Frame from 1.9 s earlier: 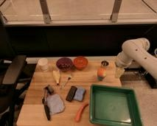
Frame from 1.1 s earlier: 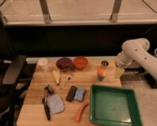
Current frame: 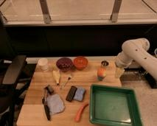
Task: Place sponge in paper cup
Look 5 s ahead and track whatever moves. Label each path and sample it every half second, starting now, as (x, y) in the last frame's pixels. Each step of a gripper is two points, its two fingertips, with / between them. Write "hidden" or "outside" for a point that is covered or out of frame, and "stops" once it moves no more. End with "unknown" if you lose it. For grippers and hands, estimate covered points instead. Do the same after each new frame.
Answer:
blue sponge: (80, 94) (80, 94) (80, 94) (80, 94) (80, 94) (80, 94) (80, 94) (79, 94) (80, 92) (81, 91) (79, 85)
robot's right gripper: (115, 78)/(112, 63) (115, 78)/(112, 63) (104, 78)/(98, 64) (93, 81)/(86, 67) (92, 81)/(85, 67) (88, 86)/(80, 73) (84, 91)/(77, 78) (83, 95)/(77, 82) (82, 98)/(77, 90) (81, 93)/(81, 92) (83, 79)/(83, 78)

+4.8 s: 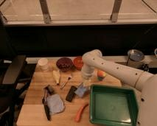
blue sponge: (81, 90) (75, 78) (70, 70) (68, 68) (65, 63) (56, 54) (48, 50) (47, 49) (45, 50) (42, 51) (42, 56)
robot's right gripper: (83, 85)/(82, 84) (81, 72)/(81, 72) (69, 64)/(69, 63) (70, 64)/(69, 63) (67, 60)/(67, 59) (57, 50)/(57, 49) (49, 46)/(48, 45) (48, 46)/(47, 46) (46, 46)/(45, 45) (43, 48)/(42, 48) (42, 55)/(41, 54)

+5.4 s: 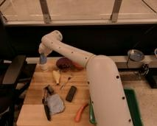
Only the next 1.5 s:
robot's right gripper: (43, 56)/(42, 56) (47, 56)/(41, 53) (47, 59)/(36, 53) (47, 59)/(36, 54)

